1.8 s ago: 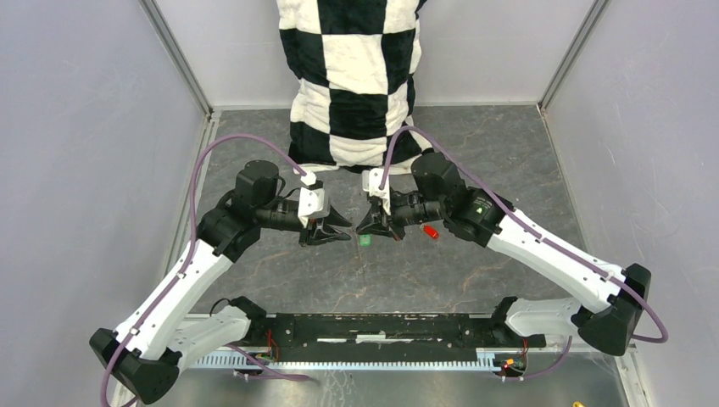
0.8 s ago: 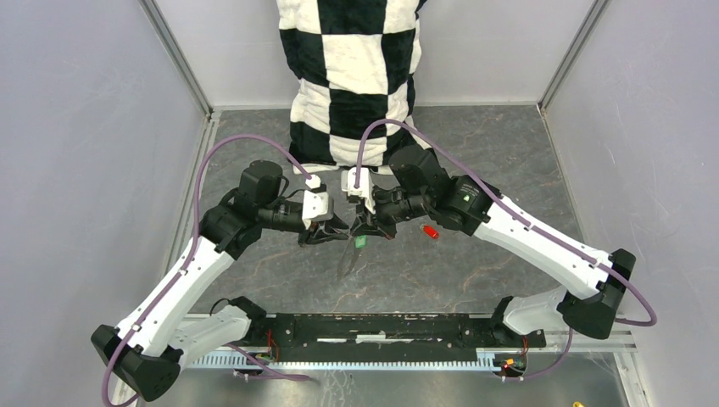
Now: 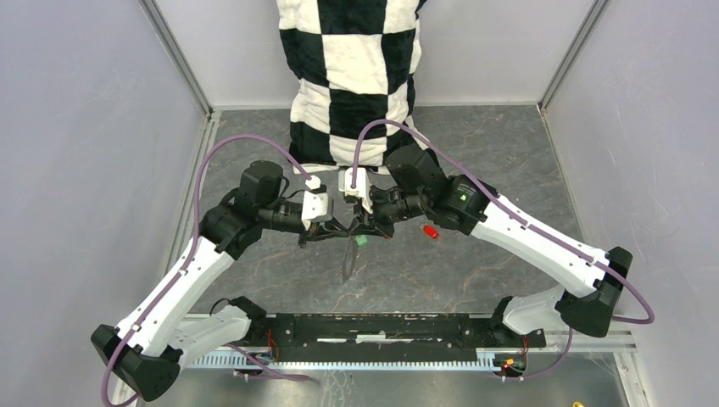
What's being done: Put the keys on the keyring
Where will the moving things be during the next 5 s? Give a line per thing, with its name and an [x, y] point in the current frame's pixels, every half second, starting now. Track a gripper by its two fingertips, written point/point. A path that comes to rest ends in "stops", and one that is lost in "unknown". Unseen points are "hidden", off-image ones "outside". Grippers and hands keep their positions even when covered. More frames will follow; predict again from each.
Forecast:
flat metal keyring plate: [351, 248] [356, 232] [358, 236] [357, 237] [356, 236] [356, 235] [355, 236] [354, 236] [357, 243] stops
key with green tag: [361, 239] [363, 221] [366, 217] [367, 219] [366, 220] [364, 225] [363, 229] [361, 231] [363, 240] stops
robot's left gripper: [350, 234]/[350, 234] [354, 216]/[354, 216] [356, 212]/[356, 212] [356, 219]/[356, 219] [355, 216]/[355, 216] [356, 215]/[356, 215] [356, 215]/[356, 215] [357, 216]/[357, 216] [358, 226]/[358, 226] stops
robot's right gripper: [349, 232]/[349, 232] [370, 224]/[377, 202] [366, 226]/[376, 200] [363, 222]/[369, 204] [365, 223]/[367, 214] [364, 230]/[364, 228] [363, 237]/[363, 237] [358, 249]/[361, 228] [366, 233]/[368, 209] [359, 231]/[359, 217] [359, 225]/[359, 225]

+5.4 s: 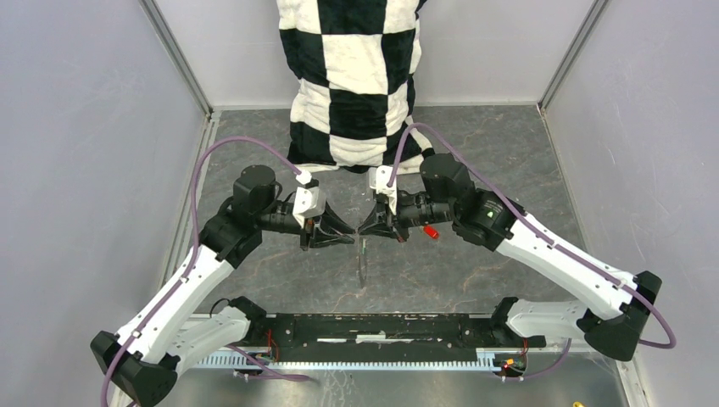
robot's left gripper: [355, 234]/[355, 240] [355, 232]/[354, 237] [354, 237]/[354, 237] [354, 241]/[354, 241] [359, 225]/[359, 225] [360, 224]/[360, 224] [360, 227]/[360, 227] [359, 232]/[359, 232] stops
robot's right gripper: [359, 230]/[359, 230] [357, 233]/[357, 233] [354, 235]/[354, 235] [366, 232]/[368, 214] [370, 250]/[374, 218] [365, 231]/[367, 222] [363, 233]/[364, 229] [357, 233]/[357, 233] [368, 244]/[369, 224] [361, 235]/[362, 219] [359, 226]/[359, 226]

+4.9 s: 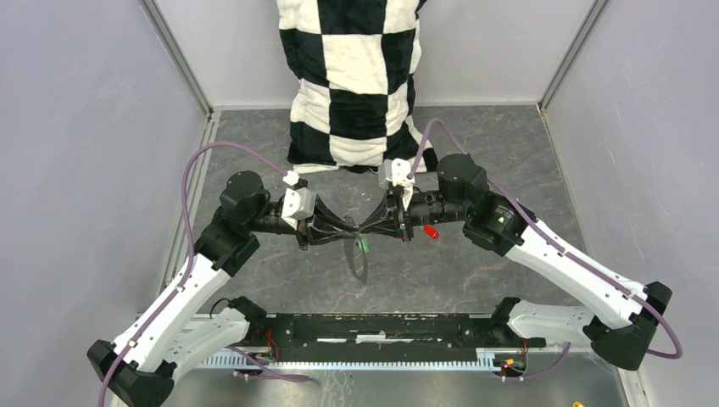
flat metal keyring plate: [356, 248] [359, 250] [362, 250] [358, 253] [359, 251] [360, 250] [359, 251] [358, 251] [356, 246] [352, 228] [349, 210]
key with green tag: [363, 243] [362, 246] [363, 242] [360, 244] [362, 241] [363, 238] [363, 238] [363, 238] [362, 233] [358, 218] [354, 203]
robot's left gripper: [356, 231]/[356, 234] [357, 230]/[357, 232] [357, 235]/[356, 236] [356, 237]/[356, 237] [358, 234]/[358, 234] [358, 232]/[358, 232] [358, 232]/[358, 232] [357, 235]/[357, 235] [356, 235]/[356, 235] [351, 209]/[351, 209] [346, 190]/[346, 190]
robot's right gripper: [359, 228]/[359, 228] [362, 232]/[362, 232] [358, 231]/[358, 231] [358, 235]/[359, 217] [370, 254]/[376, 227] [359, 246]/[362, 225] [358, 239]/[359, 238] [359, 236]/[359, 236] [360, 246]/[364, 222] [367, 241]/[380, 209] [348, 238]/[361, 214]

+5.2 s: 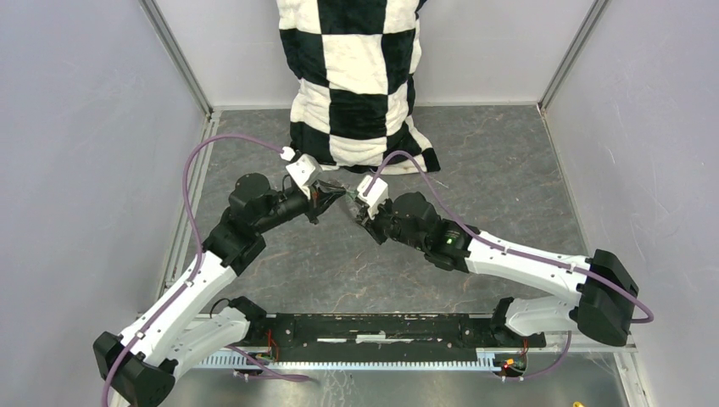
flat metal keyring plate: [347, 201] [348, 201] [348, 200] [347, 201] [346, 202] [348, 202] [352, 204] [356, 211] [352, 218] [349, 225] [353, 246]
key with green tag: [353, 196] hidden hidden [353, 188] [354, 188] [358, 190] [365, 194] [372, 205] [352, 234] [352, 248] [355, 268]
robot's left gripper: [345, 190]/[345, 190] [325, 183]/[342, 218] [334, 226]/[333, 258] [344, 236]/[339, 247] [347, 236]/[345, 239] [347, 239]/[346, 240] [345, 234]/[345, 236] [344, 237]/[344, 238] [347, 232]/[347, 233] [342, 218]/[342, 218] [349, 238]/[349, 238]
robot's right gripper: [356, 219]/[356, 218] [360, 215]/[360, 215] [357, 203]/[357, 203] [358, 212]/[358, 212] [356, 213]/[356, 213] [356, 214]/[357, 213] [362, 221]/[369, 213] [365, 228]/[374, 219] [373, 237]/[382, 224] [378, 259]/[385, 246] [379, 233]/[384, 197]

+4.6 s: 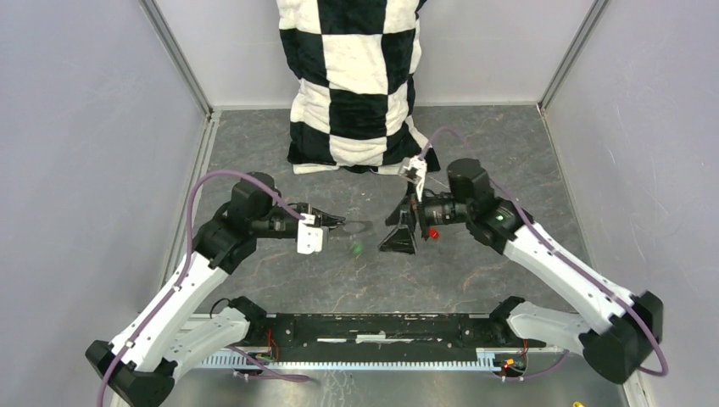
flat metal keyring plate: [349, 227] [354, 253] [355, 251] [356, 250] [356, 253] [357, 246] stops
key with green tag: [356, 247] [355, 276] [368, 268] [375, 263] [360, 270] [366, 260] [374, 268] stops
robot's left gripper: [345, 222]/[345, 222] [350, 239]/[350, 239] [353, 237]/[353, 237] [353, 236]/[353, 236] [352, 236]/[352, 237] [348, 220]/[344, 252] [339, 226]/[337, 251] [344, 233]/[342, 249] [349, 224]/[345, 251] [349, 232]/[347, 245] [348, 234]/[347, 241]
robot's right gripper: [379, 246]/[385, 223] [376, 230]/[384, 194] [379, 226]/[388, 192] [368, 255]/[365, 222] [355, 243]/[355, 243] [361, 240]/[361, 240] [367, 244]/[367, 244] [366, 245]/[366, 245] stops

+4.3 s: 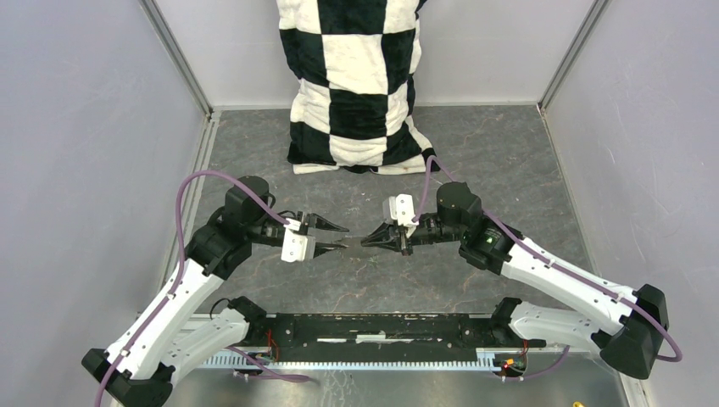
flat metal keyring plate: [359, 247] [360, 248] [361, 248] [365, 251] [367, 254] [366, 254] [365, 254] [365, 253] [359, 238] [354, 229] [353, 231]
key with green tag: [370, 261] [372, 263] [374, 266] [379, 269] [381, 269] [380, 269] [380, 268] [378, 267] [367, 256] [360, 250] [360, 253]
robot's left gripper: [349, 232]/[346, 245] [349, 231]/[347, 243] [348, 223]/[345, 249] [347, 229]/[350, 255] [351, 244]/[351, 252] [349, 244]/[350, 248] [349, 244]/[349, 245] [349, 238]/[349, 245] [350, 227]/[350, 235] [346, 212]/[346, 220] [341, 214]/[341, 222]
robot's right gripper: [361, 243]/[361, 243] [361, 245]/[361, 245] [361, 245]/[361, 245] [363, 246]/[363, 246] [365, 247]/[365, 247] [366, 247]/[366, 247] [366, 247]/[366, 247] [365, 247]/[365, 247] [357, 231]/[357, 231] [354, 221]/[354, 221] [355, 223]/[355, 223]

